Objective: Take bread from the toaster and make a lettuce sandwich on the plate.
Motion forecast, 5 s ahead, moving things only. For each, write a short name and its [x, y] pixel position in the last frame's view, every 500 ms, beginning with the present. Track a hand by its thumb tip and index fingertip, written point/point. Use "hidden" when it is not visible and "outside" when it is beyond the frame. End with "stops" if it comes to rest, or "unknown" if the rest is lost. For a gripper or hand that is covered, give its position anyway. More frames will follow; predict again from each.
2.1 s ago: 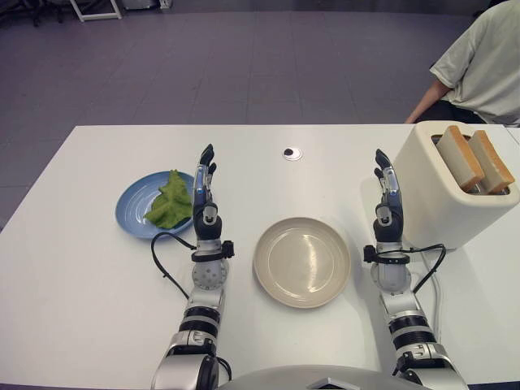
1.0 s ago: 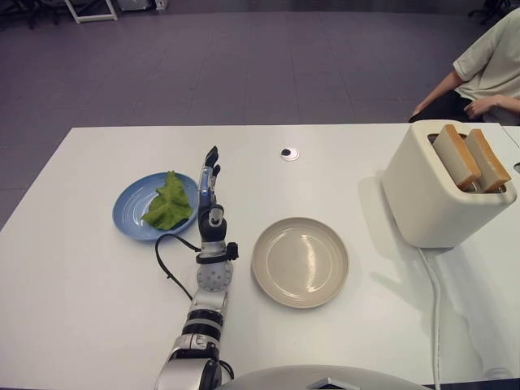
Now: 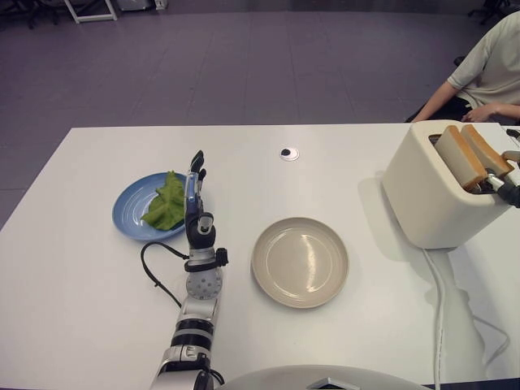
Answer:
slice of white bread: [483, 159] [502, 89] [312, 212] [307, 236] [301, 260] stops
green lettuce leaf: [168, 204] [168, 204] [170, 203] [170, 203] [170, 203] [170, 203] [174, 187] [229, 200] [303, 249] stops
left robot hand: [207, 217]/[204, 169] [207, 215]/[204, 170] [215, 206]/[212, 164] [201, 213]/[190, 171] [186, 220]/[168, 178] [168, 221]/[161, 191] [162, 196]/[160, 175] [213, 202]/[213, 182] [284, 259]/[291, 229] [282, 270]/[288, 217] [273, 258]/[275, 200]
right robot hand: [487, 174]/[503, 154] outside [335, 196]/[345, 187] [334, 222]/[338, 193] [333, 248]/[331, 198] [339, 246]/[337, 194] [342, 242]/[342, 188] [367, 227]/[371, 167] [440, 196]/[454, 147] [483, 185]/[509, 153] [462, 189]/[489, 151]

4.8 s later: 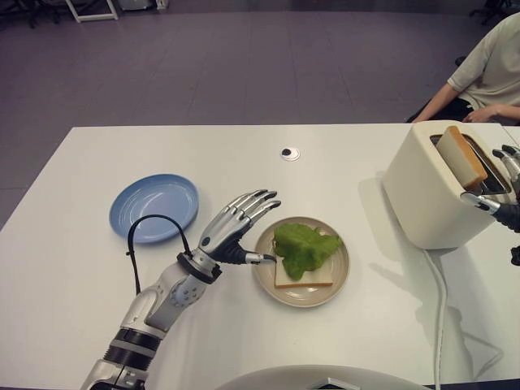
slice of white bread: [301, 260] [301, 260] [301, 260] [301, 260] [301, 261] [299, 264] [298, 268] [297, 270] [299, 271] [293, 273] [292, 274]
slice of white bread: [461, 160] [462, 159] [421, 180] [352, 215] [297, 244] [298, 249] [298, 254] [298, 258] [299, 258] [293, 258] [292, 258]
green lettuce leaf: [305, 249] [305, 249] [301, 249] [295, 248] [290, 248] [289, 250] [288, 253] [287, 254] [286, 251] [279, 250] [277, 250]
beige plate: [301, 262] [301, 262] [301, 262] [301, 262] [301, 263] [298, 266] [296, 269] [295, 270] [297, 270] [292, 270] [292, 271]
left robot hand: [276, 260]/[281, 202] [267, 255]/[266, 195] [260, 258]/[260, 192] [256, 264]/[259, 190] [254, 273]/[262, 193] [263, 289]/[278, 213] [273, 305]/[293, 234] [282, 311]/[302, 257] [287, 296]/[299, 277] [276, 301]/[296, 253] [258, 327]/[283, 277]
right robot hand: [461, 196]/[493, 152] [463, 180]/[482, 150] [426, 188]/[437, 166] [363, 213]/[370, 192] [312, 233]/[316, 215] [312, 236]/[315, 219] [312, 239]/[314, 223] [310, 242]/[312, 227] [306, 245]/[310, 227] [362, 213]/[354, 159] [359, 260]/[353, 253]

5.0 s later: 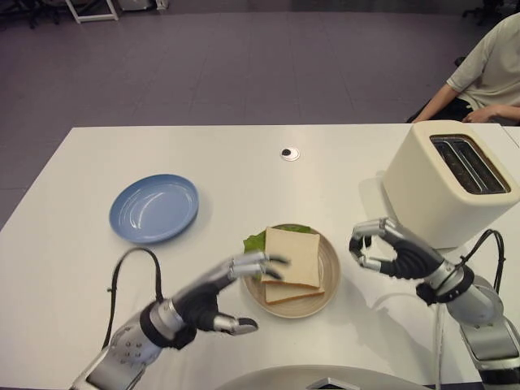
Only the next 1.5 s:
slice of white bread: [292, 274] [295, 261] [292, 182] [292, 181]
slice of white bread: [292, 258] [295, 249] [293, 172] [293, 171]
green lettuce leaf: [277, 250] [281, 242] [281, 171] [281, 169]
beige plate: [292, 271] [296, 258] [292, 181] [292, 179]
left robot hand: [258, 327]/[283, 277] [269, 324]/[280, 309] [279, 227]/[283, 214] [238, 216]/[243, 182]
right robot hand: [359, 260]/[353, 253] [333, 339]/[323, 327] [303, 219]/[301, 208] [360, 201]/[350, 176]

